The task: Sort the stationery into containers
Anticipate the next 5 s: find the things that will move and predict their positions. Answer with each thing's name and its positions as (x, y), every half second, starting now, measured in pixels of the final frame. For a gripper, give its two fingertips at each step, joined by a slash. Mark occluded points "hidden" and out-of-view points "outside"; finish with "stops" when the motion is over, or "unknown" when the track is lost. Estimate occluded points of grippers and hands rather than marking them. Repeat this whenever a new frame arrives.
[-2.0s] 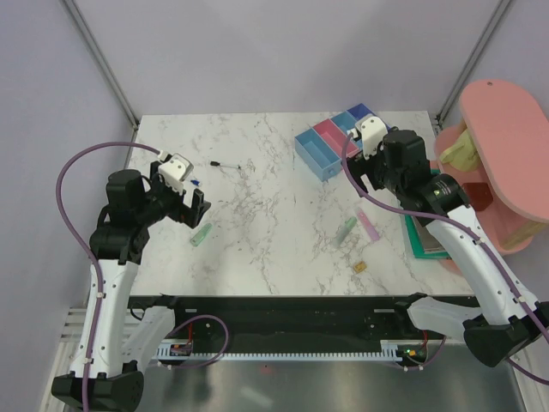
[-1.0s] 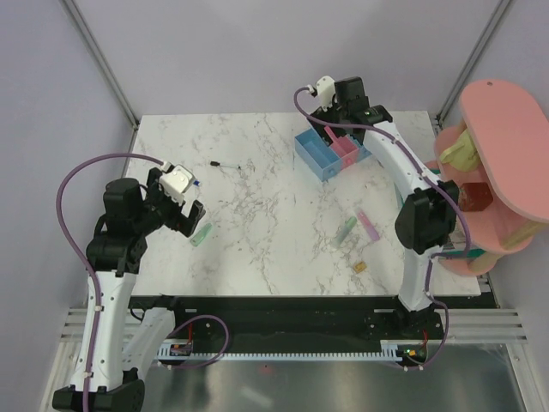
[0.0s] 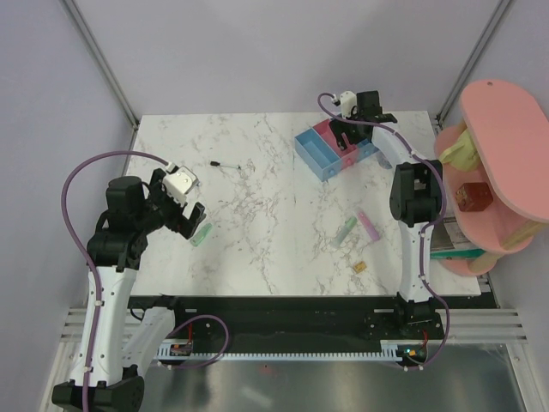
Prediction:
blue and pink four-bin organizer: (337, 142) (336, 143) (329, 146) (321, 149) (302, 158) (297, 159) (295, 158) (293, 164) (294, 168) stops
robot's left gripper: (180, 192)/(204, 214) (179, 192)/(204, 214) (178, 193)/(204, 215) (179, 196)/(204, 218) (181, 201)/(205, 223) (181, 207)/(205, 229) (181, 211)/(204, 234) stops
robot's right gripper: (339, 145)/(357, 134) (341, 144)/(352, 138) (331, 147)/(337, 144) (317, 155)/(321, 154) (301, 161)/(304, 161) (294, 160)/(297, 160) (293, 159)/(296, 160) (292, 166)/(295, 167) (292, 171)/(295, 171) (293, 173)/(296, 173) (284, 172)/(298, 171)

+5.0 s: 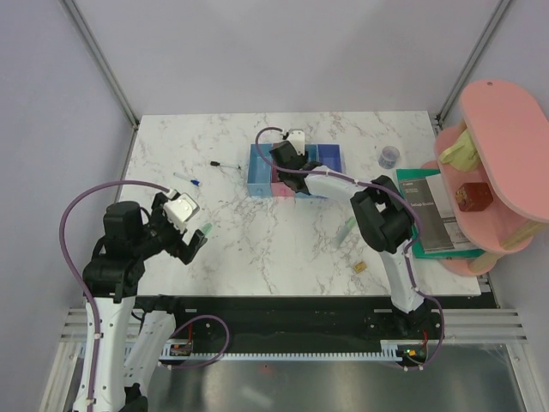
robot's left gripper: (183, 214)/(206, 238) (183, 216)/(206, 240) (185, 220)/(208, 244) (186, 197)/(210, 215) (181, 182)/(205, 197) (185, 192)/(208, 204) (183, 188)/(206, 198) stops
robot's right gripper: (285, 173)/(299, 172) (276, 154)/(302, 148) (341, 115)/(369, 112) (357, 134)/(382, 133) (366, 135)/(390, 134) (372, 140)/(396, 140) (370, 160)/(394, 159) (375, 153)/(398, 152) (382, 154)/(404, 154) (381, 156)/(397, 156) (375, 148)/(392, 148)

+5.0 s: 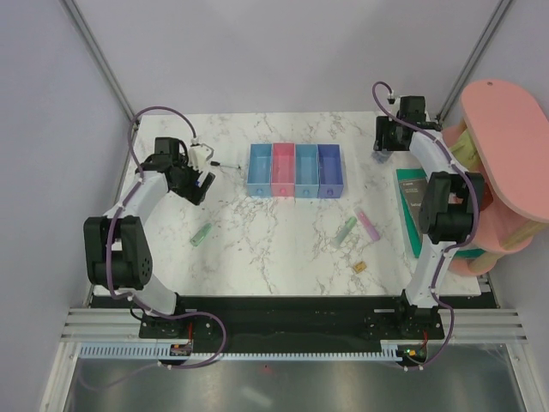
small clear round jar: (383, 154) (361, 150) (340, 148) (327, 155) (329, 157) (329, 159) (328, 163) stops
robot's left gripper: (181, 184)/(203, 198) (180, 167)/(190, 191) (191, 157)/(192, 182) (196, 166)/(194, 190) (199, 168)/(197, 190) (200, 175)/(198, 188) (201, 176)/(199, 189) (200, 176)/(197, 189) (198, 178)/(194, 190) (197, 186)/(194, 191) (200, 192)/(200, 192)
robot's right gripper: (375, 148)/(392, 148) (355, 145)/(371, 143) (336, 141)/(351, 137) (322, 153)/(336, 147) (324, 153)/(338, 148) (323, 155)/(337, 149) (317, 156)/(336, 147) (314, 157)/(335, 146) (314, 151)/(336, 140) (314, 148)/(336, 137) (321, 150)/(344, 139)

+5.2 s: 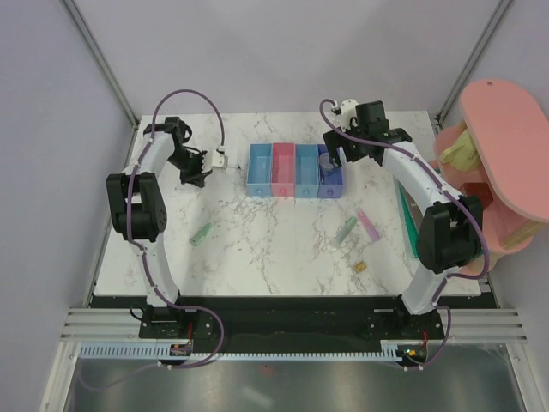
white marker with blue cap: hidden (238, 161) (260, 166) (262, 164) (263, 168) stops
pink highlighter: (368, 225) (368, 225) (368, 225) (368, 225) (368, 224) (371, 220) (372, 205) (351, 173) (313, 152) (288, 153) (281, 160)
robot's left gripper: (204, 185)/(204, 185) (238, 152)/(238, 152) (269, 150)/(269, 150) (270, 147)/(270, 147) (267, 152)/(268, 153) (263, 154)/(271, 156) (253, 134)/(261, 141) (221, 211)/(225, 224) (206, 220)/(210, 233) (196, 224)/(201, 237) (198, 233)/(202, 243)
robot's right gripper: (330, 161)/(354, 149) (358, 210)/(380, 194) (361, 233)/(382, 216) (362, 234)/(382, 219) (365, 232)/(373, 225) (367, 231)/(371, 228) (370, 212)/(375, 208) (342, 174)/(347, 171) (308, 155)/(312, 152) (286, 158)/(290, 155) (281, 165)/(285, 162)

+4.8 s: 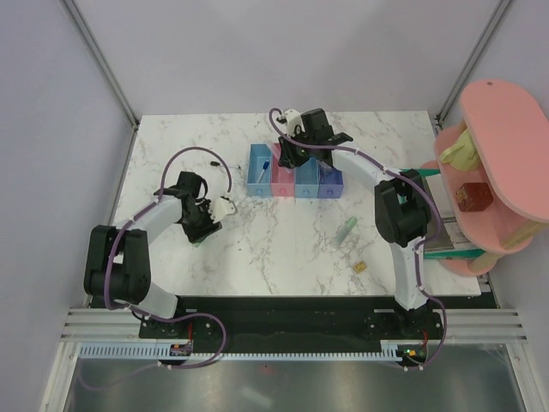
pink highlighter: (281, 159) (281, 161) (280, 163) (282, 167) stops
short translucent green tube: (201, 234) (201, 234) (203, 233) (214, 211) (233, 179) (272, 156) (306, 159) (307, 158) (306, 159) (301, 171) (300, 173)
light green highlighter: (345, 232) (345, 232) (345, 232) (345, 232) (345, 232) (345, 232) (345, 232) (344, 232) (341, 230) (337, 228) (331, 223)
robot's left gripper: (197, 228)/(202, 240) (199, 236)/(202, 242) (200, 236)/(202, 242) (213, 200)/(217, 206) (223, 180)/(227, 185) (271, 160)/(275, 163) (305, 160)/(310, 162) (306, 162)/(311, 163) (305, 161)/(312, 163) (298, 151)/(309, 157) (225, 116)/(239, 128)
robot's right gripper: (281, 163)/(285, 160) (281, 167)/(285, 164) (281, 171)/(285, 168) (276, 174)/(283, 168) (286, 157)/(298, 147) (334, 183)/(347, 174) (339, 222)/(350, 215) (336, 229)/(347, 223) (339, 232)/(350, 225) (335, 232)/(347, 226) (326, 226)/(337, 221)

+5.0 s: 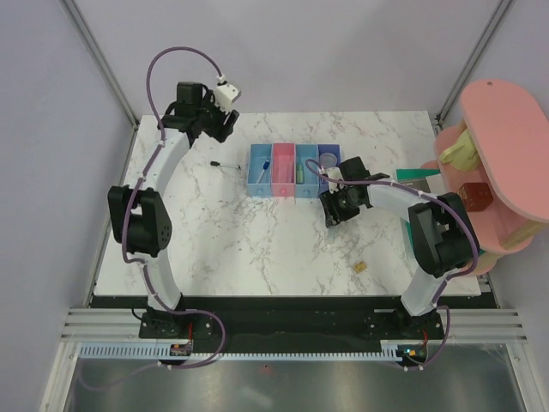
light green highlighter: (331, 223) (331, 219) (329, 214) (320, 176) (308, 160) (296, 159) (287, 158) (273, 153) (272, 153) (280, 159) (280, 168)
white marker with black cap: (226, 165) (226, 165) (226, 165) (226, 165) (226, 165) (226, 165) hidden hidden (233, 148) (246, 148) (261, 150)
robot's left gripper: (220, 119)/(234, 132) (217, 150)/(224, 166) (208, 150)/(210, 167) (208, 152)/(209, 169) (211, 155)/(212, 164) (214, 161)/(214, 161) (216, 164)/(216, 164) (214, 146)/(214, 146) (218, 137)/(218, 137) (231, 138)/(231, 138) (249, 141)/(249, 141)
robot's right gripper: (326, 226)/(337, 221) (330, 224)/(332, 223) (327, 221)/(329, 220) (316, 175)/(318, 173) (302, 160)/(304, 159) (295, 160)/(297, 158) (286, 159)/(287, 157) (271, 153)/(272, 152) (269, 153)/(271, 152) (277, 160)/(279, 159) (277, 157)/(286, 152)

